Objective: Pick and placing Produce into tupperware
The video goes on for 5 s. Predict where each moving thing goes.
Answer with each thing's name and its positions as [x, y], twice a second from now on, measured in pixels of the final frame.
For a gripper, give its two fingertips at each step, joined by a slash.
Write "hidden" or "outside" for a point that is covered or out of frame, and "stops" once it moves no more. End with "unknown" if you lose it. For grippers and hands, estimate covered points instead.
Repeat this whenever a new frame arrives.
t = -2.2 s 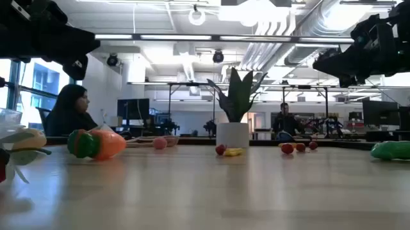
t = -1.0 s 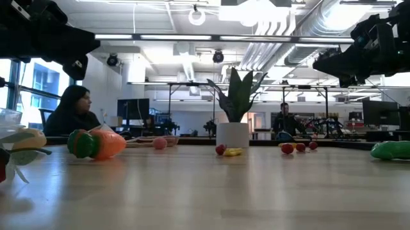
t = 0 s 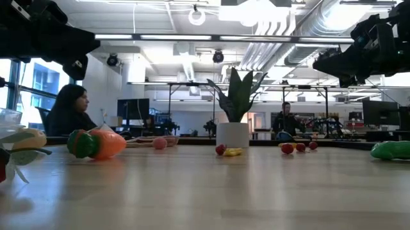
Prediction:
clear plastic container: [3, 130] [3, 130] [3, 130] [3, 130] [3, 130] [3, 130] [3, 130] [3, 130] [3, 130] [3, 130] [13, 131]
robot's left gripper: [98, 37]/[94, 32] [98, 38]/[94, 32] [98, 38]/[94, 32] [98, 37]/[94, 32] [98, 37]/[94, 32] [100, 29]/[96, 24] outside outside [79, 40]/[78, 36] outside outside

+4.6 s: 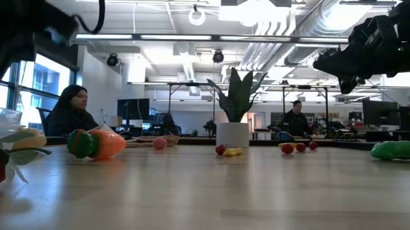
clear plastic container: [3, 130] [16, 131] [33, 133] [69, 134] [103, 135] [138, 135] [139, 135] [161, 136] [170, 136] [177, 137] [177, 137]
orange toy carrot: [97, 144] [99, 145] [108, 145] [126, 143] [133, 142] [141, 141] [145, 141] [145, 141] [149, 141] stops
round pink toy fruit: [160, 143] [160, 143] [160, 143] [160, 143] [160, 143] [160, 143] [163, 142] [167, 142] stops
robot's left gripper: outside outside [70, 148]/[68, 146] [112, 130]/[110, 127] [140, 148]/[139, 146] [191, 136]/[190, 134] [201, 133]/[198, 130] [225, 124]/[222, 121] [238, 98]/[237, 96] [202, 49]/[202, 48] [175, 46]/[176, 44]
robot's right gripper: [314, 66]/[314, 66] [314, 67]/[314, 67] [314, 67]/[314, 67] [314, 68]/[314, 68] [314, 67]/[314, 67] [314, 68]/[314, 68] [314, 70]/[314, 70] [314, 70]/[314, 70] [314, 70]/[314, 70] [314, 70]/[314, 70] [315, 55]/[314, 55]

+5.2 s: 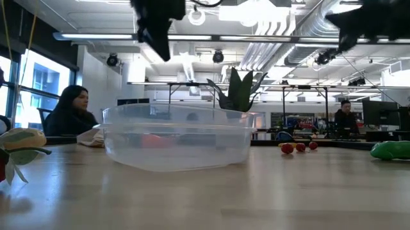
robot's left gripper: [165, 57]/[166, 55] [149, 61]/[150, 59] [146, 70]/[147, 68] [146, 75]/[147, 74] [143, 98]/[147, 97] [142, 116]/[146, 117] [147, 125]/[153, 127] [145, 127]/[151, 129] [141, 137]/[147, 140] stops
robot's right gripper: [329, 11]/[329, 11] [347, 0]/[347, 0] [330, 28]/[330, 28] [325, 34]/[325, 34] stops

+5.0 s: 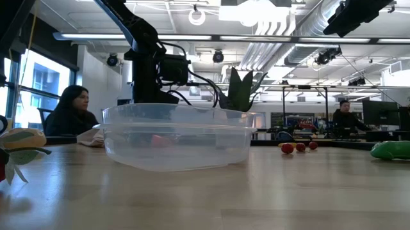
orange toy carrot: [154, 141] [154, 141] [154, 141] [154, 141] [157, 134] [160, 76] [170, 49] [176, 76] [171, 121] [162, 135] [161, 135]
robot's left gripper: [142, 138]/[147, 140] [143, 138]/[146, 139] [143, 138]/[147, 139] [143, 138]/[146, 139] [147, 124]/[150, 124] [161, 73]/[162, 67] [176, 24]/[171, 9] [184, 87]/[179, 82] [172, 124]/[165, 125] [163, 132]/[155, 133] [163, 132]/[155, 133]

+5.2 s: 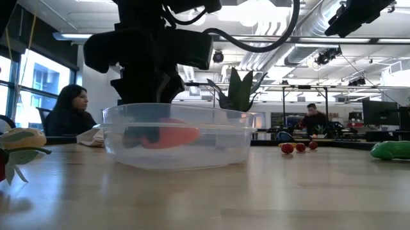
robot's left gripper: [163, 132]/[155, 133] [163, 132]/[154, 133] [168, 121]/[156, 117] [164, 70]/[156, 69] [154, 82]/[159, 80] [170, 110]/[176, 108] [167, 126]/[173, 127] [164, 137]/[170, 140] stops

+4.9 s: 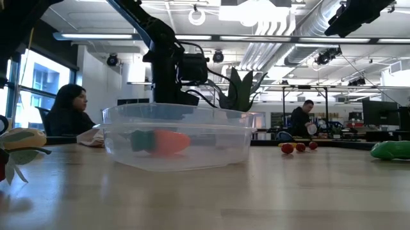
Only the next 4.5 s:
round pink toy fruit: hidden hidden hidden hidden [177, 88] [169, 51] [163, 85] [161, 122] [152, 140] [147, 144]
robot's left gripper: [166, 139]/[169, 140] [166, 139]/[169, 140] [166, 139]/[169, 140] [169, 128]/[172, 128] [180, 81]/[180, 77] [169, 44]/[160, 35] [170, 85]/[161, 82] [160, 120]/[151, 121] [149, 137]/[139, 139] [150, 137]/[141, 140]

